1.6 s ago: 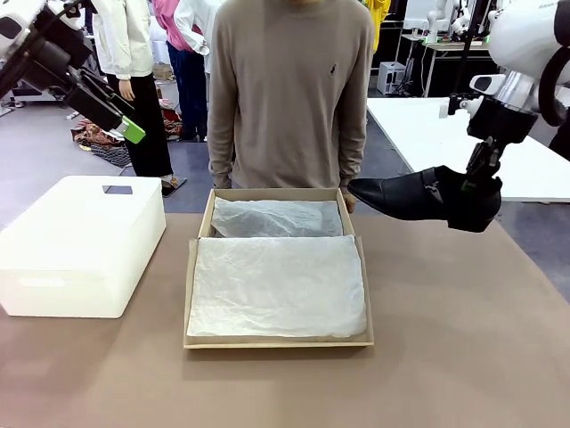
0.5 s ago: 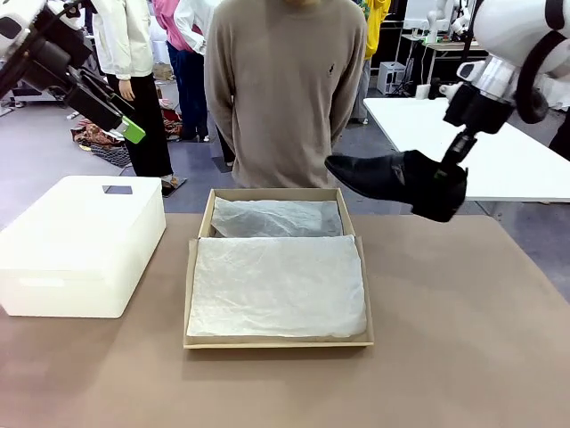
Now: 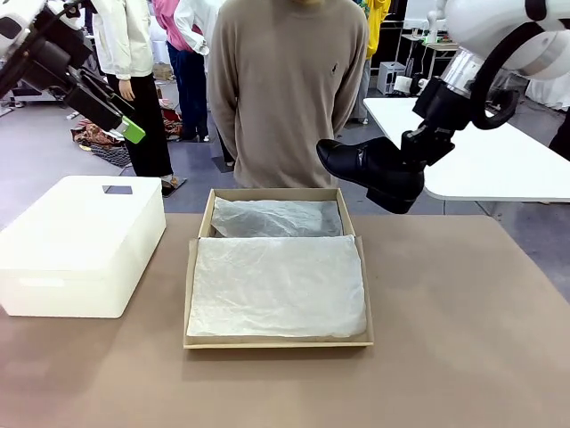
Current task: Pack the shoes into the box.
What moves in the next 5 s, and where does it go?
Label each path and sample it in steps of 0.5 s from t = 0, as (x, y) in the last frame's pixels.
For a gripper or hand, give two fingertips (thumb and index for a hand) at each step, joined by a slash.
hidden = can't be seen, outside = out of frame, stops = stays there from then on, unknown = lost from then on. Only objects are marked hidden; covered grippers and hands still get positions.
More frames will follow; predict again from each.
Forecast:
black leather shoe: (374, 173) (373, 174) (370, 174) (345, 168) (333, 168) (328, 169) (307, 170) (292, 171) (292, 174) (292, 178) (276, 185)
robot's right gripper: (403, 182)/(401, 182) (400, 184)/(398, 184) (397, 184)/(395, 184) (358, 178)/(356, 177) (348, 180)/(346, 179) (347, 182)/(344, 181) (307, 184)/(305, 183) (280, 184)/(278, 183) (282, 183)/(281, 182) (273, 189)/(272, 187) (250, 192)/(249, 191)

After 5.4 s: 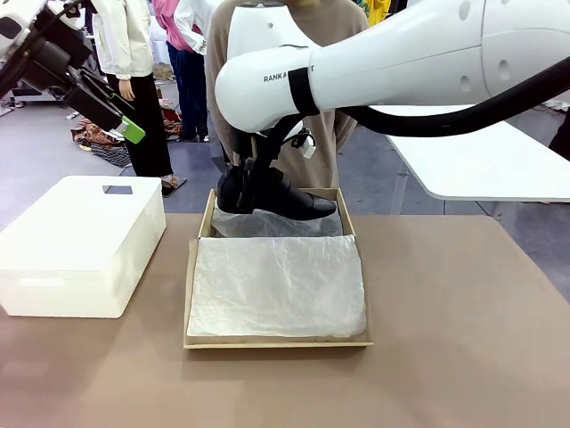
black leather shoe: (273, 195) (275, 205) (276, 212) (277, 218) (276, 222) (278, 237) stops
hand on the left: outside outside outside outside outside outside outside outside (220, 193)/(214, 203) (229, 176)/(225, 188) (245, 149)/(245, 163)
robot's right gripper: (245, 201)/(245, 200) (248, 212)/(248, 211) (248, 222)/(248, 221) (249, 226)/(249, 225) (247, 229)/(247, 226) (245, 219)/(245, 205) (245, 215)/(245, 194) (245, 216)/(246, 195) (287, 203)/(269, 183) (372, 188)/(331, 183) (380, 184)/(337, 182)

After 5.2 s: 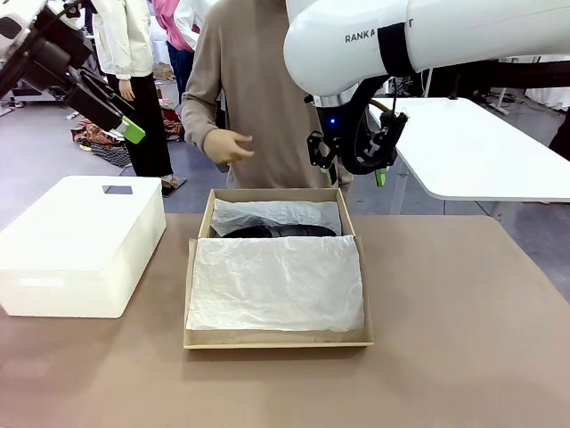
white tissue paper sheet: (277, 284) (277, 284) (277, 284) (277, 284) (277, 283) (277, 282) (277, 266) (278, 226) (279, 198) (278, 214) (278, 221)
hand on the left: (251, 138)/(253, 153) (261, 217)/(252, 235) (266, 224)/(257, 236) (270, 231)/(260, 239) (266, 231)/(256, 240) (258, 248)/(253, 266) (253, 259)/(252, 285) (255, 207)/(251, 224) (257, 169)/(251, 178) (255, 185)/(250, 197) (259, 196)/(248, 206)
hand on the right: outside outside outside outside outside outside outside outside (321, 147)/(332, 162) (297, 167)/(309, 190) (285, 175)/(301, 205)
robot's right gripper: (380, 185)/(337, 183) (397, 173)/(350, 175) (425, 171)/(382, 177) (433, 184)/(398, 194) (429, 183)/(394, 192) (429, 185)/(401, 199) (414, 180)/(404, 198) (407, 195)/(406, 203) (408, 199)/(408, 199) (408, 197)/(408, 197) (407, 203)/(407, 203)

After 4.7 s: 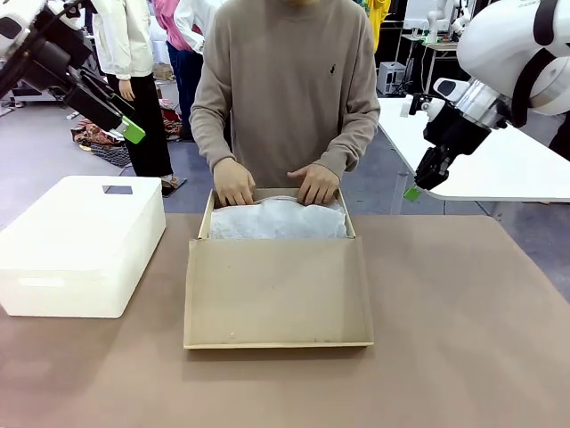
hand on the left: (254, 192)/(250, 204) (262, 199)/(246, 208) (262, 149)/(255, 172) (254, 176)/(248, 189) (249, 189)/(243, 199) (246, 194)/(240, 204) outside outside outside outside outside
hand on the right: (288, 175)/(300, 202) (283, 175)/(301, 207) (327, 144)/(330, 160) (347, 190)/(351, 199) (354, 210)/(358, 215) (352, 211)/(357, 216) outside outside outside outside outside
robot's right gripper: (407, 199)/(407, 200) (409, 209)/(409, 209) (407, 214)/(407, 214) (401, 218)/(402, 218) (401, 220)/(401, 220) (393, 231)/(393, 231) (386, 243)/(387, 243) (386, 243)/(387, 243) (383, 250)/(383, 250) (373, 267)/(373, 267) (364, 278)/(364, 278)

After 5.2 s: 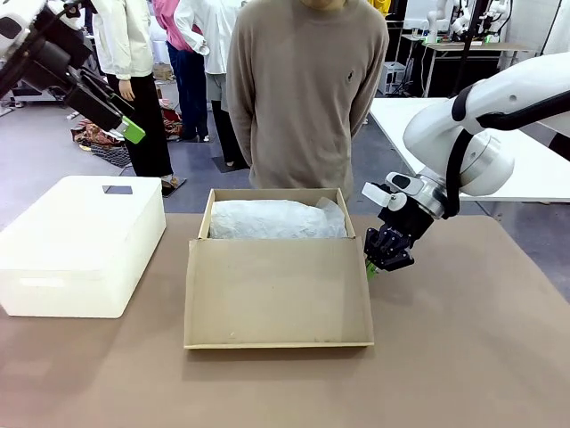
cardboard shoebox lid: (279, 293) (279, 293) (279, 293) (278, 291) (278, 282) (277, 260) (276, 226) (275, 193) (276, 196) (276, 209) (276, 213)
robot's right gripper: (362, 280)/(362, 280) (359, 287)/(359, 287) (357, 291)/(358, 291) (358, 291)/(359, 291) (358, 281)/(359, 281) (360, 264)/(361, 265) (357, 242)/(357, 242) (354, 219)/(354, 219) (346, 196)/(346, 196) (344, 190)/(344, 190) (344, 191)/(344, 191)

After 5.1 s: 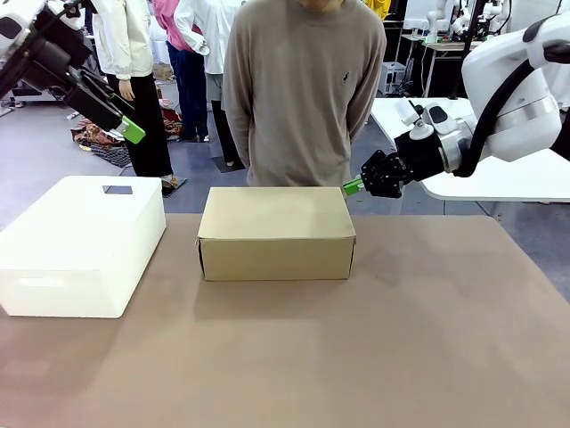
robot's left gripper: (141, 138)/(133, 115) (142, 138)/(134, 115) (161, 135)/(148, 115) (173, 144)/(158, 126) (184, 146)/(167, 128) (184, 145)/(166, 127) (206, 152)/(188, 136) (233, 157)/(223, 151) (250, 172)/(250, 171) (257, 171)/(257, 171) (257, 171)/(257, 171)
robot's right gripper: (344, 191)/(344, 191) (344, 190)/(344, 191) (342, 174)/(344, 183) (353, 178)/(354, 195) (369, 190)/(365, 209) (370, 189)/(366, 207) (391, 173)/(376, 189) (420, 181)/(395, 203) (436, 181)/(405, 204) stops

